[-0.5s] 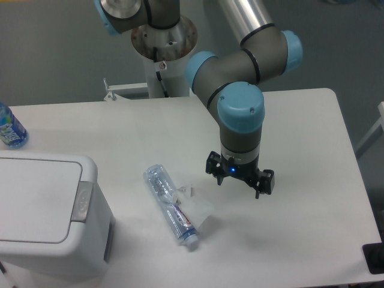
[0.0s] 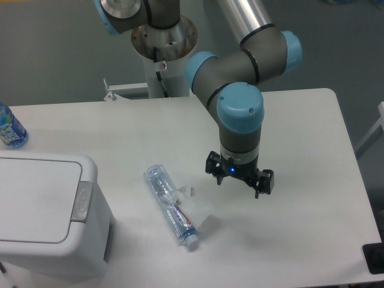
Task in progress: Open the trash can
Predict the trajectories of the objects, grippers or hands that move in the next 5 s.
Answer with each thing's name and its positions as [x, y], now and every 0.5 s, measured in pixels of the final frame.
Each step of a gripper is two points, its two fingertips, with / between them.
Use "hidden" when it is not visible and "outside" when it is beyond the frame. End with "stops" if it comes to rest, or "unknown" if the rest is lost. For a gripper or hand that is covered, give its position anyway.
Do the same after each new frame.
gripper: [257, 198]/[222, 186] [249, 193]/[214, 180] [230, 191]/[189, 182] [207, 193]/[160, 189] [168, 183]/[117, 172] [113, 183]/[60, 166] [97, 194]/[46, 176] [138, 212]/[88, 204] [139, 217]/[90, 209] [140, 217]/[90, 209] [133, 219]/[84, 210]

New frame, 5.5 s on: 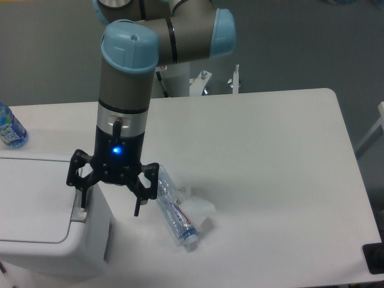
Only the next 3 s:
gripper: [132, 219]/[84, 211] [132, 219]/[84, 211] [129, 220]/[81, 212] [129, 219]/[79, 211] [128, 219]/[78, 210] [198, 217]/[149, 216] [251, 204]/[207, 202]

